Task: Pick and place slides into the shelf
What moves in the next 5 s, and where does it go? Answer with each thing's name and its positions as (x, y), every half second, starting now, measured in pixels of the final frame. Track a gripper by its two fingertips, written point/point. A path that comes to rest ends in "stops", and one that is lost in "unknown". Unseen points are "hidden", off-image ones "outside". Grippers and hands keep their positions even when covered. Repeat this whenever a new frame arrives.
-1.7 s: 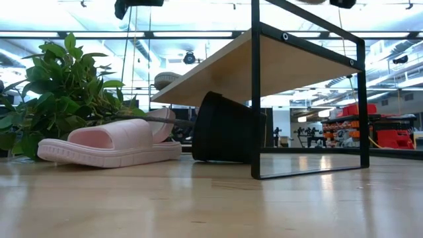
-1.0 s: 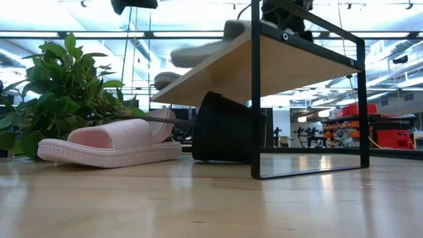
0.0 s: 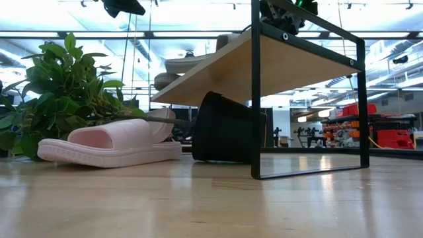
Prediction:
beige slide sandal: (222, 56) (222, 60) (222, 65) (222, 68) stops
robot's right gripper: (264, 42)/(265, 43) (266, 45)/(266, 46) (270, 64)/(270, 65) (266, 70)/(267, 71) (263, 70)/(264, 71) (263, 77)/(264, 78) (264, 78)/(265, 80) (264, 73)/(267, 78) (268, 72)/(272, 78) (263, 72)/(265, 76) (267, 77)/(268, 79)

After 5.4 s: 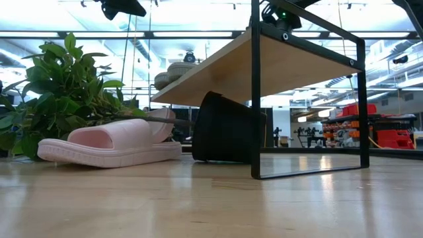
robot's left gripper: (145, 14)/(145, 14) (145, 14)/(145, 14) (137, 12)/(136, 11) (129, 35)/(129, 34) (125, 55)/(125, 54) (127, 84)/(128, 83) (125, 96)/(128, 93) (118, 105)/(123, 100) (119, 113)/(125, 105) (120, 118)/(127, 109) (122, 118)/(127, 110)
robot's right gripper: (262, 76)/(265, 79) (267, 74)/(271, 80) (277, 24)/(280, 32) outside outside outside outside outside outside outside outside

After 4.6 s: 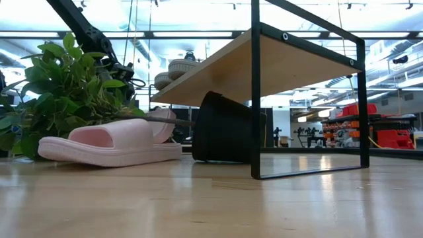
pink slide sandal: (138, 131) (138, 131) (137, 131) (133, 128) (120, 119) hidden (120, 63) (115, 29) (121, 7) (133, 0) (163, 2)
pink slide sandal: (110, 144) (110, 144) (111, 143) (110, 145) (135, 143) stops
robot's left gripper: (120, 118)/(126, 109) (123, 117)/(127, 110) (125, 114)/(125, 113) (116, 108)/(116, 108) (115, 98)/(115, 98) (109, 85)/(109, 84) (110, 45)/(110, 45) outside outside outside outside

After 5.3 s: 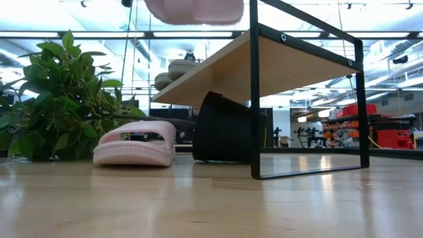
pink slide sandal: (194, 5) hidden hidden hidden (263, 1) (269, 3) (275, 2) (263, 11) (260, 12) (258, 12) (252, 13)

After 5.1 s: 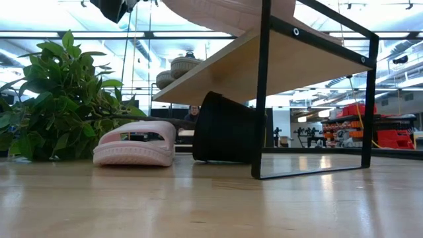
pink slide sandal: (251, 13) (247, 15) (247, 16) (247, 17) (247, 19) (247, 25) (247, 26) (247, 26) (247, 26) (250, 26) (260, 25)
robot's left gripper: (206, 1)/(207, 1) (204, 11)/(204, 10) (202, 13)/(204, 11) (206, 9)/(210, 2) (207, 19)/(214, 7) (201, 18)/outside (174, 10)/outside (138, 15)/outside (166, 39)/(186, 13) (181, 32)/(186, 24) (188, 20)/(192, 15)

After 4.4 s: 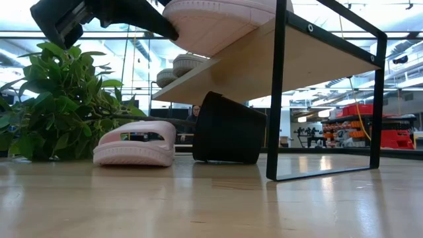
pink slide sandal: (248, 26) (258, 25) (268, 24) (273, 24) (271, 25) stops
robot's left gripper: (178, 36)/(187, 22) (187, 22)/(190, 17) (194, 24)/(197, 19) (198, 20)/(202, 15) (197, 20)/(203, 12) (186, 23)/outside (124, 34)/(147, 10) (119, 51)/(129, 30) (129, 37)/(126, 21) (118, 91)/(113, 92) (144, 85)/(141, 88)

